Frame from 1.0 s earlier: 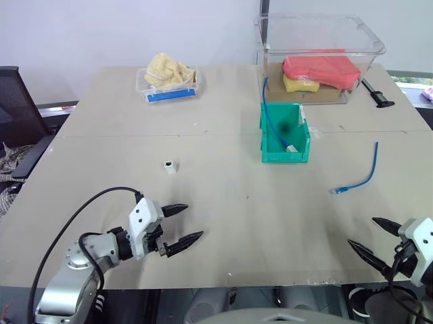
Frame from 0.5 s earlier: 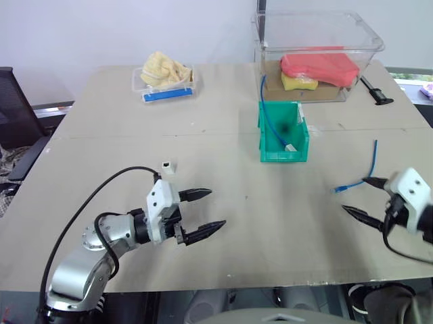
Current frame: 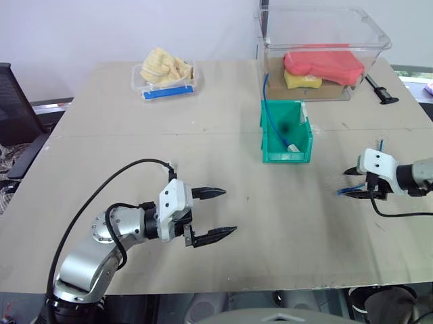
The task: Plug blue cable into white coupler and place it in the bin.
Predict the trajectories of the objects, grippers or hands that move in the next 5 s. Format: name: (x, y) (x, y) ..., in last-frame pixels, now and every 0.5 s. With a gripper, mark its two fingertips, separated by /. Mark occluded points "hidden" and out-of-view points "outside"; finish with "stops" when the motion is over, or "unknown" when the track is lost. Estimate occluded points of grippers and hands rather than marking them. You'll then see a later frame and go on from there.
blue network cable: (369, 176) (367, 178) (364, 182) (359, 182) (355, 184) (332, 183) (305, 183) (301, 182) (305, 167) (312, 135) (315, 132)
left gripper: (227, 192)/(237, 227) (226, 191)/(238, 226) (224, 193)/(235, 228) (223, 194)/(235, 229) (223, 195)/(234, 230) (223, 193)/(234, 227) (234, 184)/(243, 215) (256, 182)/(261, 204) (264, 178)/(265, 183) (266, 153)/(267, 160) (269, 147)/(271, 155)
right gripper: (343, 173)/(340, 193) (337, 185)/(336, 191) (330, 186)/(330, 199) (323, 186)/(324, 196) (320, 193)/(321, 200) (294, 189)/(294, 198) (278, 183)/(276, 208) (323, 198)/(308, 225) (316, 186)/(299, 204) (275, 153)/(267, 157) (275, 145)/(271, 146)

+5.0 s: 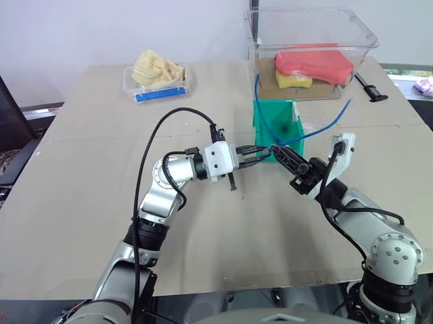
blue network cable: (315, 132) (320, 126) (315, 129) (316, 129) (322, 127) (293, 113) (263, 117) (246, 127) (237, 133) (234, 136) (231, 133)
white coupler: (162, 169) (157, 171) (155, 171) (156, 172) (164, 172) (234, 176) (252, 183) (253, 183) (253, 183) (252, 183) (255, 177)
left gripper: (269, 147)/(271, 155) (241, 146)/(249, 163) (155, 153)/(165, 165) (150, 162)/(159, 174) (165, 168)/(171, 176) (237, 172)/(241, 182) (254, 180)/(257, 190) (255, 181)/(258, 190) (255, 181)/(258, 191) (255, 181)/(257, 192) (257, 175)/(260, 185)
right gripper: (275, 145)/(271, 146) (275, 146)/(271, 148) (272, 152)/(269, 154) (273, 154)/(270, 156) (277, 155)/(274, 158) (270, 163)/(266, 168) (261, 168)/(258, 174) (255, 173)/(253, 179) (254, 175)/(252, 181) (252, 176)/(250, 183) (270, 166)/(265, 192)

